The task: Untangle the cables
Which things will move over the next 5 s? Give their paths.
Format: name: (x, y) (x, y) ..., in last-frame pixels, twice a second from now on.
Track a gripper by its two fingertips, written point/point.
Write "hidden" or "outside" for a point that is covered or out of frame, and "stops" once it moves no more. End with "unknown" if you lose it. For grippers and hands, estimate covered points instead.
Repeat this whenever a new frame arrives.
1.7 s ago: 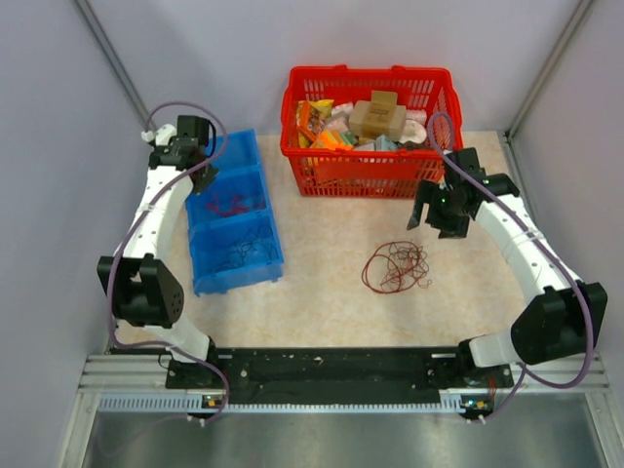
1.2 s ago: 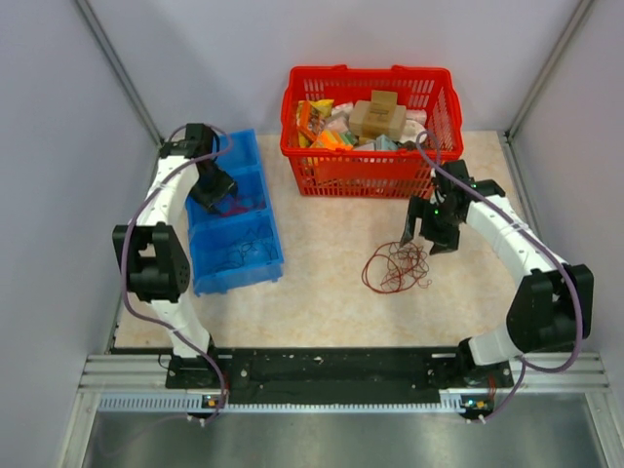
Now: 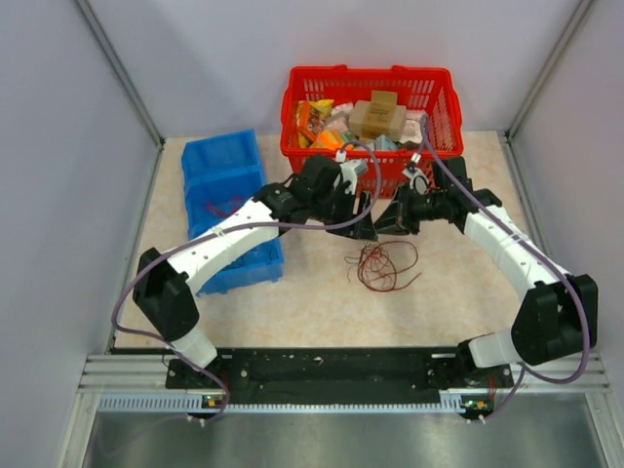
thick red cable: (385, 266) (379, 261) (374, 257) (372, 256) (373, 256) (382, 257) (380, 257) stops
thin red wire: (371, 260) (368, 255) (365, 249) (366, 241) (361, 213) (230, 152) (223, 177) (219, 199) (217, 203) stops
thin black wire: (372, 260) (370, 254) (368, 248) (369, 245) (382, 249) (393, 256) (395, 254) (394, 253) (390, 250) (385, 246) (378, 239)
thin red wire: (373, 264) (370, 260) (367, 255) (367, 252) (378, 252) (388, 259) (389, 259) (388, 259) (386, 257) (382, 256) (376, 254)
robot's left gripper: (358, 233)/(375, 237) (370, 231)/(379, 233) (369, 224)/(369, 224) (375, 211)/(375, 211) (358, 149)/(358, 149) (224, 68)/(224, 68) (217, 115)/(217, 115) (210, 154)/(210, 154) (228, 179)/(239, 164) (336, 187)/(347, 182) (380, 219)/(387, 219)
robot's right gripper: (370, 231)/(370, 231) (367, 221)/(367, 221) (386, 209)/(393, 220) (375, 237)/(387, 244) (394, 253)/(394, 253) (412, 257)/(413, 257) (409, 253)/(409, 253) (410, 255)/(411, 255) (407, 256)/(407, 256) (384, 239)/(384, 239) (380, 227)/(380, 227)

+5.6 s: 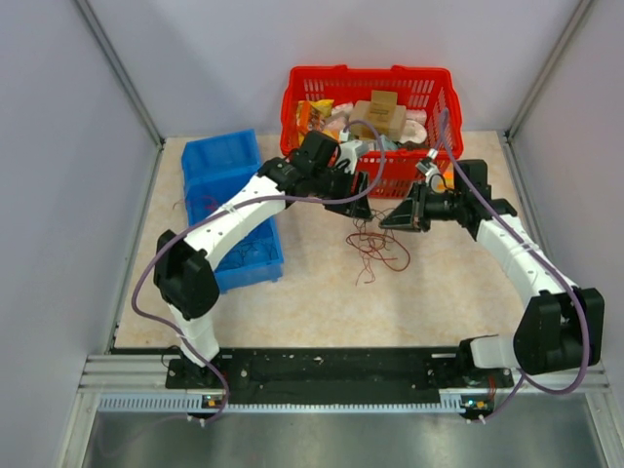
thick red cable: (377, 250) (376, 251) (384, 237) (371, 235) (356, 237) (343, 244) (339, 246) (340, 247) (342, 250) (354, 251) (359, 253)
thin black wire: (371, 232) (369, 225) (373, 204) (362, 143) (308, 111) (287, 109) (286, 112) (262, 110) (227, 108) (225, 108) (218, 146)
thin red wire: (370, 253) (367, 246) (372, 231) (365, 213) (337, 208) (316, 212) (314, 216) (323, 229) (342, 250) (381, 250) (386, 252)
robot's left gripper: (357, 215)/(371, 219) (368, 207)/(368, 207) (370, 180)/(370, 180) (365, 141)/(365, 141) (283, 81)/(283, 81) (293, 102)/(293, 102) (289, 101)/(289, 101) (280, 94)/(280, 94) (203, 95)/(203, 95) (209, 97)/(209, 97) (201, 133)/(201, 133)
robot's right gripper: (379, 225)/(379, 225) (378, 222)/(384, 227) (374, 226)/(388, 230) (380, 231)/(380, 231) (382, 238)/(384, 239) (337, 174)/(350, 169) (320, 185)/(321, 181) (308, 192)/(308, 192) (387, 228)/(387, 228) (401, 245)/(401, 245) (408, 244)/(408, 244)

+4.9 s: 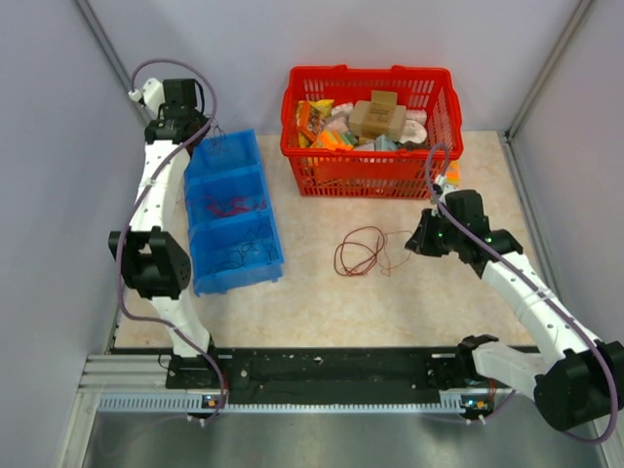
thick red cable: (359, 253) (362, 253) (361, 253) (362, 248) (363, 245) (363, 248) (364, 244) (363, 249) (362, 262) (360, 257) (357, 240)
thin black wire: (216, 142) (225, 165) hidden hidden (225, 165) (225, 165) hidden hidden hidden hidden hidden
thin red wire: (386, 253) (383, 251) (369, 251) (365, 240) (361, 231) (358, 232) (364, 217) (367, 209) (371, 204) (367, 200) (360, 194)
robot's left gripper: (200, 128)/(200, 128) (199, 148)/(213, 122) (291, 177)/(304, 173) (351, 210)/(363, 214) (344, 192)/(360, 202) (351, 189)/(360, 198) (360, 185)/(360, 185) (369, 151)/(369, 151) (374, 145)/(374, 145) (372, 137)/(372, 137) (367, 129)/(367, 129)
robot's right gripper: (408, 245)/(408, 245) (402, 238)/(402, 238) (372, 234)/(372, 234) (364, 213)/(364, 213) (363, 202)/(363, 202) (362, 203)/(362, 203) (361, 198)/(365, 199) (384, 196)/(401, 208) (372, 235)/(386, 243) (380, 236)/(387, 239) (383, 234)/(393, 235)

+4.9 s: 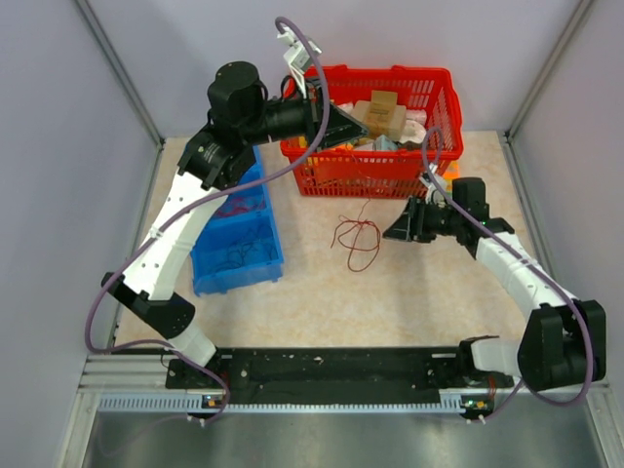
thick red cable: (357, 240) (354, 240) (350, 233) (310, 236) (326, 225) (358, 222) (373, 234) (377, 239) (383, 243) stops
thin red wire: (360, 194) (357, 191) (343, 173) (320, 161) (329, 157) (301, 126) (239, 96) (244, 126) (236, 150) (202, 106) (213, 140)
robot's left gripper: (367, 129)/(367, 129) (366, 128)/(366, 128) (349, 112)/(349, 112) (313, 84)/(313, 84) (331, 87)/(331, 87) (307, 71)/(307, 71) (209, 35)/(209, 35) (205, 83)/(205, 83) (198, 84)/(198, 84) (167, 46)/(167, 46) (182, 69)/(182, 69)
robot's right gripper: (384, 234)/(394, 235) (367, 233)/(382, 230) (370, 222)/(370, 222) (350, 223)/(363, 221) (320, 218)/(326, 212) (338, 224)/(338, 224) (385, 244)/(385, 244) (390, 241)/(390, 241) stops

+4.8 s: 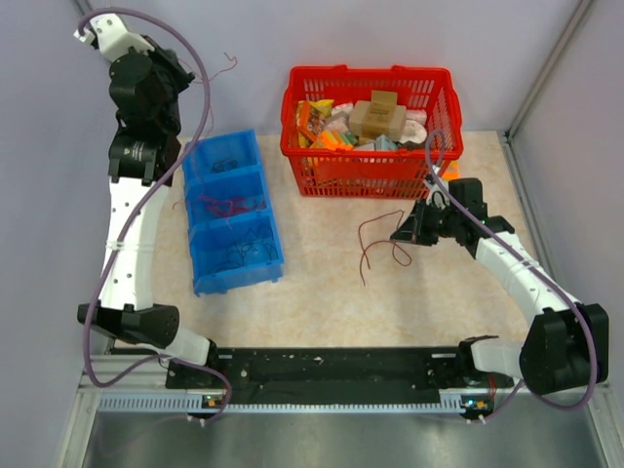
thick red cable: (384, 243) (384, 243) (384, 243) (384, 243) (381, 243) (374, 234) (365, 229) (329, 204) (264, 179) (235, 168) (232, 188)
thin red wire: (209, 141) (221, 137) (224, 163) (228, 185) (232, 204) stops
robot's left gripper: (170, 53)/(170, 53) (187, 74)/(187, 74) (202, 111)/(202, 111) (200, 182)/(203, 179) (222, 188)/(233, 176) (358, 203)/(372, 210) (382, 204)/(383, 204) (321, 160)/(321, 160) (224, 85)/(224, 85) (210, 102)/(210, 102) (205, 128)/(205, 128)
robot's right gripper: (392, 237)/(392, 237) (392, 237)/(392, 237) (392, 237)/(392, 237) (391, 238)/(391, 238) (388, 238)/(388, 238) (379, 195)/(379, 195) (374, 190)/(374, 190) (388, 181)/(410, 190) (395, 193)/(418, 202) (392, 195)/(415, 204) (390, 197)/(413, 205)

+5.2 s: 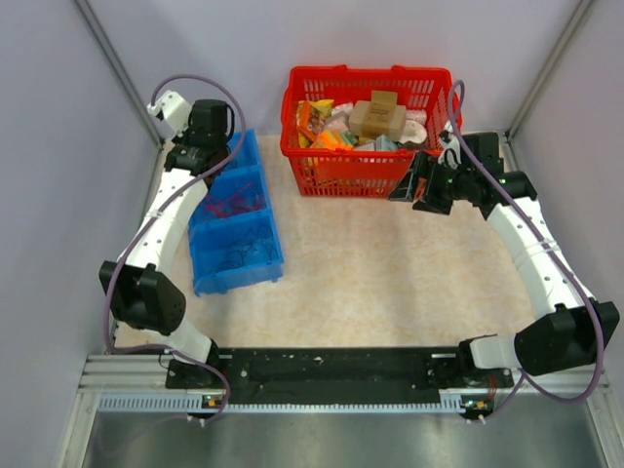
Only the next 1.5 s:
robot's left gripper: (203, 143)/(203, 143) (218, 185)/(218, 185) (233, 194)/(237, 187) (229, 197)/(245, 168)

